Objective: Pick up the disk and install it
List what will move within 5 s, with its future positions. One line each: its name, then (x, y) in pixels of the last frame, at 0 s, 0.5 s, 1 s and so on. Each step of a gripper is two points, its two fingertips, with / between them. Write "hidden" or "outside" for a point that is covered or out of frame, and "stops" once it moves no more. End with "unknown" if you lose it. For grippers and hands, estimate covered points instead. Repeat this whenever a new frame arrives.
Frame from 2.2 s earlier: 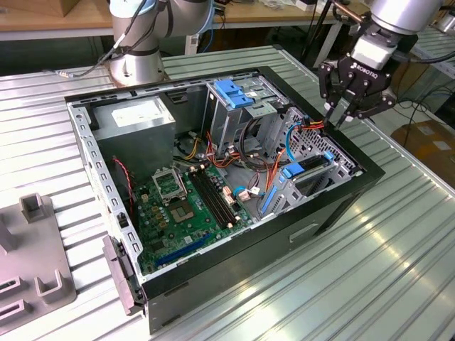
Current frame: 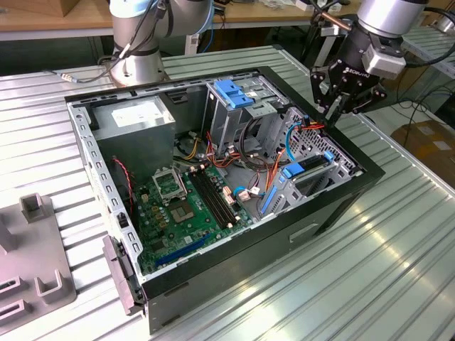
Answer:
gripper: (321, 121)/(332, 123) (322, 122)/(332, 124) (325, 122)/(329, 123) (327, 118)/(331, 119) (327, 118)/(331, 119) (324, 119)/(328, 121) (323, 120)/(327, 122) (323, 121)/(327, 123) (320, 124)/(324, 125) stops

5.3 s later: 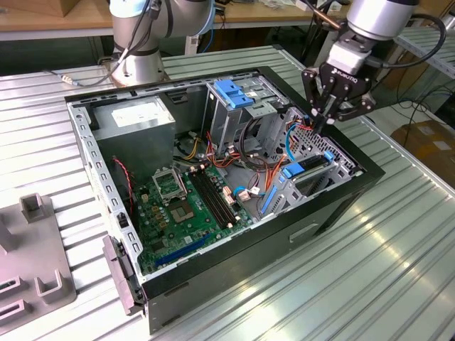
multicoloured SATA power cable: (306, 127) (306, 128) (306, 128) (306, 129) (307, 132) (307, 134) (306, 135) (306, 137) (305, 139) (305, 141) (307, 145)
gripper: (317, 126)/(321, 129) (316, 128)/(320, 130) (316, 128)/(319, 131) (317, 130)/(321, 133) (320, 136)/(324, 138) (320, 137)/(323, 139) (318, 137)/(321, 139) (321, 140)/(324, 143) (318, 143)/(321, 146) (318, 146)/(322, 149) (321, 151)/(324, 154)

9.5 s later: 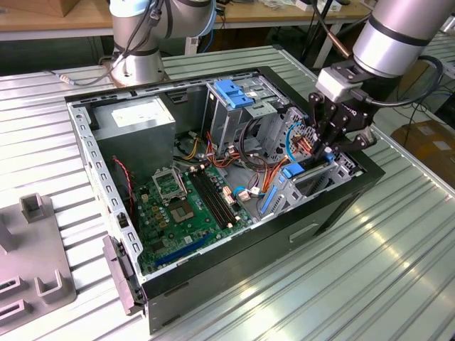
gripper: (317, 152)/(320, 155) (316, 154)/(319, 157) (316, 154)/(319, 157) (315, 152)/(321, 158) (318, 148)/(323, 153) (321, 150)/(321, 150) (321, 150)/(321, 150) (322, 149)/(322, 149) (324, 146)/(324, 146) (320, 131)/(320, 131) (307, 117)/(307, 117)

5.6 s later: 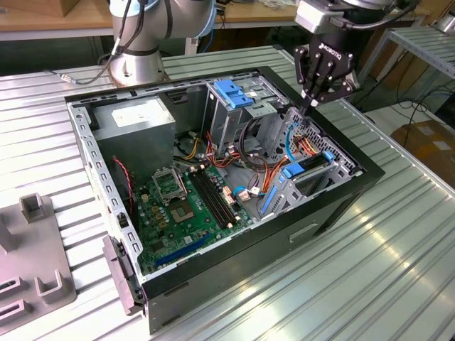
gripper: (307, 112)/(307, 112) (307, 112)/(307, 112) (304, 112)/(309, 116) (304, 113)/(312, 120) (301, 113)/(309, 119) (304, 118)/(309, 121) (307, 121)/(307, 121) (306, 122)/(309, 124) (307, 125)/(310, 127) (307, 128)/(314, 132) (309, 132)/(312, 133)

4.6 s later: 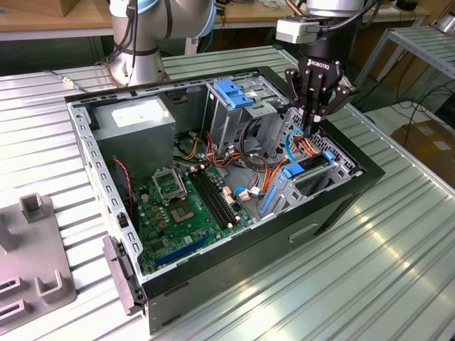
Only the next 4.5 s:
gripper: (307, 129)/(314, 132) (309, 133)/(312, 135) (308, 135)/(311, 137) (310, 138)/(312, 140) (311, 142)/(313, 144) (313, 149)/(315, 150) (313, 151)/(316, 153) stops

